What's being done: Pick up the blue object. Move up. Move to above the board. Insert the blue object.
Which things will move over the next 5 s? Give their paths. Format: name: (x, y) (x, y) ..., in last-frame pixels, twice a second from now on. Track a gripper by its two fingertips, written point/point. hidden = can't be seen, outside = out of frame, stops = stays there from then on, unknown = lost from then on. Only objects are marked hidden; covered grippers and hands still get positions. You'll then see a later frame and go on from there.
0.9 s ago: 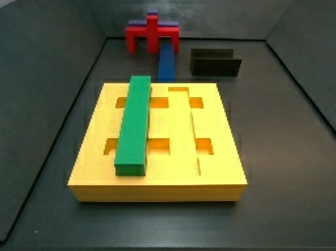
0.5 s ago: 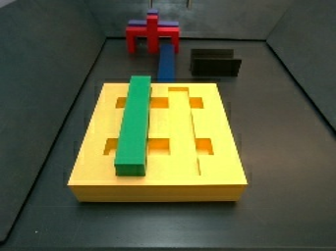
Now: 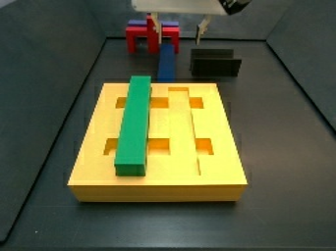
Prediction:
long blue bar: (166, 66) (165, 66) (163, 66) (162, 66) (163, 66) (164, 66) (165, 63) (165, 51) hidden hidden hidden
robot gripper: (160, 44)/(197, 45) (158, 53)/(188, 53) (156, 61)/(179, 62) (154, 68)/(172, 69) (155, 68)/(173, 68) (156, 68)/(173, 68) (156, 64)/(174, 65) (156, 49)/(175, 50) outside outside outside

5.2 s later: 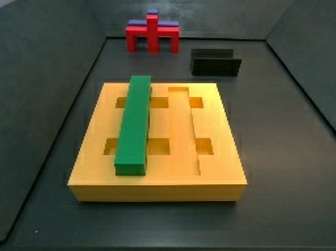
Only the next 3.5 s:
long blue bar: hidden hidden (169, 5) (159, 57) (172, 90) (187, 113) (190, 121) (184, 121)
robot gripper: outside outside outside (140, 51)/(177, 52) (155, 86)/(188, 87) (170, 111)/(200, 111) (174, 118)/(203, 117) (168, 117)/(197, 116)

